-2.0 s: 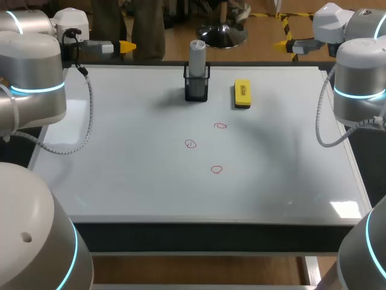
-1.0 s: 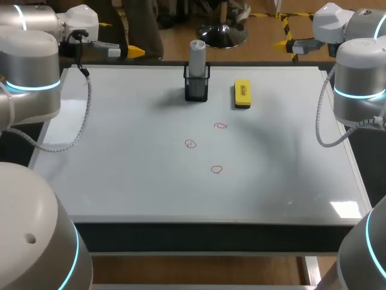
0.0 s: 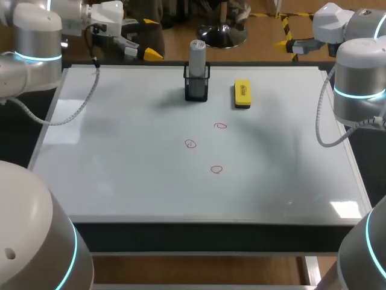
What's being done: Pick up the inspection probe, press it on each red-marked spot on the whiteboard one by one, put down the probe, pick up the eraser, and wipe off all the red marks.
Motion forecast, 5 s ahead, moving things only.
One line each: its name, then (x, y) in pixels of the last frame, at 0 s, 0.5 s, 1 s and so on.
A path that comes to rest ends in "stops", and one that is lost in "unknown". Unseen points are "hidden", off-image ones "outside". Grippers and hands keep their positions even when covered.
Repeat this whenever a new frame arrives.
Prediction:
gray cylindrical inspection probe: (197, 68) (197, 68) (197, 68) (197, 68) (197, 68) (197, 65) (197, 60) (197, 54) (191, 45) (181, 33) (155, 35)
robot's left gripper: (161, 39) (178, 44) (191, 49) (200, 53) (204, 54) (206, 54) (206, 52) (206, 42) (206, 26) (197, 12) (161, 15)

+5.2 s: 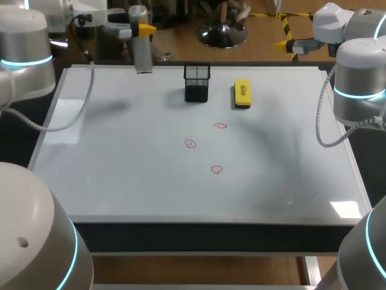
gray cylindrical inspection probe: (141, 39) (110, 55) (103, 64) stops
robot's left gripper: (147, 21) (115, 37) (107, 45) stops
robot's right gripper: (292, 32) (292, 32) (292, 32) (291, 32) (289, 43) (283, 49) (275, 55) (275, 54) (272, 56) (261, 75) (251, 86)

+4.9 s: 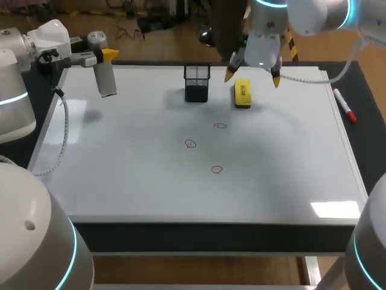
gray cylindrical inspection probe: (103, 64) (103, 64) (103, 64) (103, 64) (103, 64) (103, 64) (103, 64) (103, 64) (105, 66) (110, 69) (114, 72)
yellow whiteboard eraser: (242, 94) (242, 94) (242, 94) (242, 94) (244, 93) (255, 86) (283, 87) (302, 95) (307, 98) stops
robot's left gripper: (107, 45) (107, 45) (107, 45) (107, 45) (107, 45) (107, 45) (107, 45) (107, 45) (107, 45) (107, 45) (118, 52)
robot's right gripper: (251, 84) (246, 90) (247, 92) (244, 92) (244, 91) (254, 84) (285, 83) (306, 94) (309, 95) stops

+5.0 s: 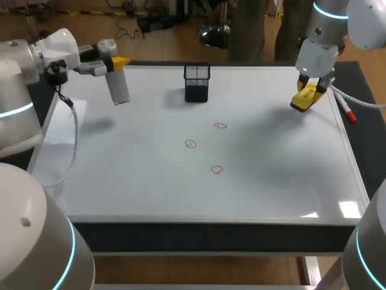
gray cylindrical inspection probe: (114, 72) (141, 89) (165, 101) (178, 108) (184, 115) (189, 116) (191, 118) (190, 118) (188, 117) (180, 112) (151, 117)
robot's left gripper: (118, 52) (146, 69) (173, 83) (186, 90) (193, 98) (198, 100) (200, 103) (200, 103) (199, 103) (189, 96) (159, 99)

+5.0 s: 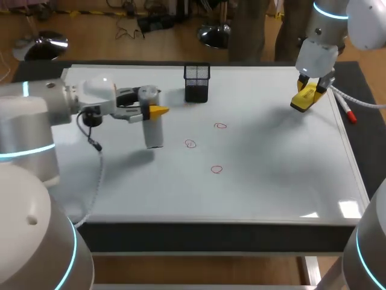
gray cylindrical inspection probe: (151, 117) (121, 126) (93, 137) (87, 141) stops
yellow whiteboard eraser: (308, 97) (308, 97) (308, 97) (308, 97) (294, 101) (257, 119) (220, 138) (188, 141) (177, 141) (181, 142) (191, 141)
robot's left gripper: (159, 99) (127, 107) (98, 117) (91, 120) stops
robot's right gripper: (309, 95) (309, 95) (309, 95) (309, 95) (297, 98) (261, 112) (220, 135) (186, 140) (175, 137) (181, 140) (189, 140)

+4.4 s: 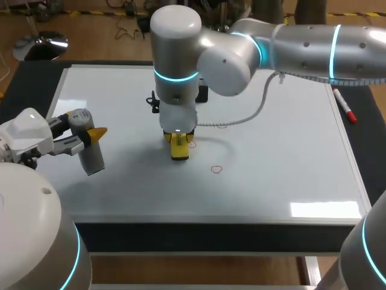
gray cylindrical inspection probe: (87, 141) (87, 141) (87, 141) (87, 141) (87, 141) (87, 141) (87, 141) (93, 139) (107, 134) (136, 115) (169, 103)
yellow whiteboard eraser: (179, 142) (189, 141) (198, 140) (209, 130) (246, 113) (286, 110) (310, 113) (313, 114) stops
robot's left gripper: (91, 121) (91, 121) (91, 121) (91, 121) (91, 121) (91, 121) (91, 121) (91, 121) (111, 113) (143, 96) (179, 85)
robot's right gripper: (179, 139) (187, 140) (199, 139) (209, 129) (248, 111) (291, 106) (313, 111) stops

